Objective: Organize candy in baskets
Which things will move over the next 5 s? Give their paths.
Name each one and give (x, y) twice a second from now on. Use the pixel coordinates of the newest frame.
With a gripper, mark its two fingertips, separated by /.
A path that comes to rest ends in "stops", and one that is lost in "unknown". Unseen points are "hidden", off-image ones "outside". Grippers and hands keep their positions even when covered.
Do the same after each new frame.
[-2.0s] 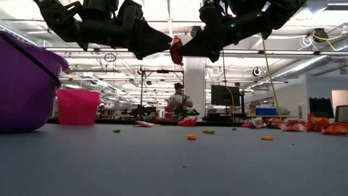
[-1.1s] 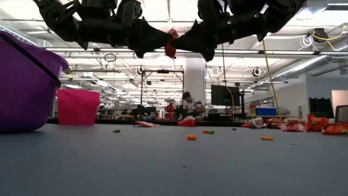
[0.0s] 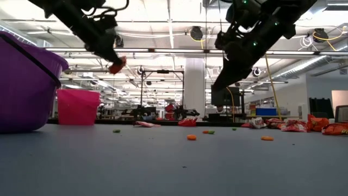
orange candy packet: (117, 65) (90, 75) (85, 86) hidden hidden hidden hidden hidden hidden hidden hidden
red and white candy packet: (292, 125) (292, 125) (292, 125) (292, 125) (292, 125) (292, 125) (292, 125) (291, 125) (275, 121) (216, 84) (183, 62)
robot's left gripper: (120, 63)/(121, 63) (93, 73)/(95, 74) (83, 76)/(89, 79) (134, 56)/(136, 50) (145, 66)/(146, 60) (146, 70)/(147, 65) (146, 70)/(147, 65) (146, 69)/(147, 65) (145, 70)/(147, 67) (151, 70)/(152, 65) (163, 58)/(163, 50)
robot's right gripper: (213, 90)/(215, 91) (214, 100)/(216, 100) (214, 100)/(216, 101) (214, 100)/(216, 100) (230, 109)/(234, 107) (269, 111)/(274, 107) (286, 123)/(295, 118) (291, 126)/(293, 125) (272, 120)/(272, 119) (214, 93)/(215, 93) (178, 56)/(179, 56)

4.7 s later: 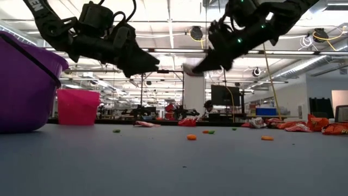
red and white candy packet: (192, 70) (177, 57) (168, 51) (164, 49) (138, 56) (107, 65) (85, 80) hidden hidden hidden hidden
robot's left gripper: (158, 67)/(159, 61) (164, 54)/(164, 45) (165, 47)/(162, 37) (164, 45)/(163, 43) (157, 55)/(156, 54) (108, 65)/(109, 65) (85, 78)/(86, 79) (85, 77)/(91, 80) (126, 41)/(129, 38) (134, 48)/(134, 41) (134, 51)/(134, 44)
robot's right gripper: (193, 70)/(193, 71) (173, 52)/(173, 52) (167, 54)/(167, 54) (166, 50)/(168, 52) (196, 58)/(197, 60) (211, 74)/(211, 76) (210, 85)/(211, 86) (211, 85)/(212, 86) (213, 89)/(216, 89) (245, 101)/(249, 99) (275, 110)/(280, 108)

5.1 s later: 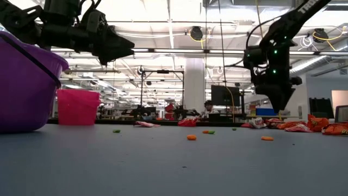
orange candy packet: (289, 125) (289, 125) (289, 125) (264, 109) (214, 75) (178, 50) (168, 36) (166, 33) (151, 45) (118, 60) (93, 75)
robot's left gripper: (134, 51)/(134, 44) (134, 51)/(134, 44) (134, 51)/(134, 44) (134, 51)/(134, 44) (135, 47)/(134, 40) (144, 50)/(143, 43) (163, 43)/(163, 36) (167, 38)/(167, 36) (155, 52)/(155, 51) (111, 63)/(112, 63) (84, 76)/(86, 76)
robot's right gripper: (277, 113)/(282, 110) (284, 123)/(288, 119) (292, 126)/(293, 124) (269, 108)/(269, 108) (207, 70)/(207, 70) (177, 45)/(177, 45) (169, 32)/(169, 32) (169, 29)/(169, 29) (192, 23)/(190, 30) (207, 63)/(206, 67) (206, 82)/(205, 84)

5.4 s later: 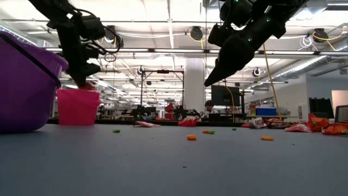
silvery white candy packet: (258, 123) (258, 123) (258, 123) (258, 123) (258, 123) (258, 123) (258, 123) (258, 123) (253, 120) (228, 102) (192, 69)
robot's left gripper: (80, 83)/(83, 85) (84, 84)/(90, 85) (79, 99)/(85, 102) (90, 80)/(95, 81) (121, 49)/(125, 46) (135, 52)/(137, 47) (134, 54)/(136, 49) (134, 55)/(136, 50) (135, 54)/(136, 48) (135, 54)/(136, 49) (135, 51)/(137, 45)
robot's right gripper: (206, 83)/(205, 85) (206, 83)/(205, 85) (206, 83)/(206, 85) (206, 82)/(206, 85) (219, 95)/(221, 96) (245, 106)/(253, 105) (249, 106)/(262, 106) (251, 116)/(262, 117) (254, 126)/(257, 125) (228, 106)/(230, 107) (186, 63)/(187, 64)

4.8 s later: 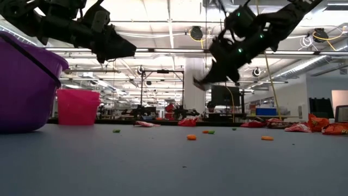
silvery white candy packet: (202, 83) (177, 47) (156, 47) (145, 45) (134, 37) (91, 36) (48, 45) hidden hidden hidden hidden
robot's left gripper: (135, 53)/(136, 48) (142, 45)/(141, 37) (149, 46)/(149, 39) (149, 46)/(149, 41) (145, 42)/(144, 37) (92, 37)/(90, 32) (31, 60)/(28, 56) (31, 66)/(24, 55) (112, 35)/(108, 27) (161, 26)/(158, 19) (149, 45)/(145, 38)
robot's right gripper: (200, 83)/(201, 83) (175, 50)/(176, 51) (154, 50)/(155, 51) (143, 47)/(144, 48) (167, 29)/(169, 34) (180, 50)/(180, 53) (181, 54)/(180, 56) (181, 55)/(181, 57) (181, 55)/(181, 58) (185, 61)/(185, 63) (202, 83)/(204, 83)

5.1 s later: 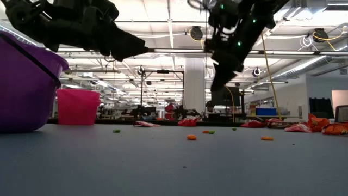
brown candy bar: (279, 125) (279, 125) (279, 125) (278, 123) (276, 121) (264, 111) (221, 80) (178, 60) (154, 43) (148, 37) (147, 35)
robot's left gripper: (148, 49)/(144, 42) (147, 52)/(144, 46) (147, 52)/(144, 46) (147, 52)/(144, 46) (148, 51)/(144, 45) (148, 52)/(144, 45) (148, 53)/(145, 47) (149, 47)/(148, 40) (148, 48)/(149, 42) (149, 43)/(147, 38) (150, 39)/(149, 37)
robot's right gripper: (213, 92)/(215, 91) (240, 102)/(244, 98) (260, 112)/(266, 107) (277, 126)/(280, 119) (277, 124)/(277, 123) (264, 110)/(264, 110) (218, 76)/(218, 76) (178, 57)/(178, 57) (155, 34)/(155, 34) (149, 31)/(149, 31) (159, 20)/(159, 22)

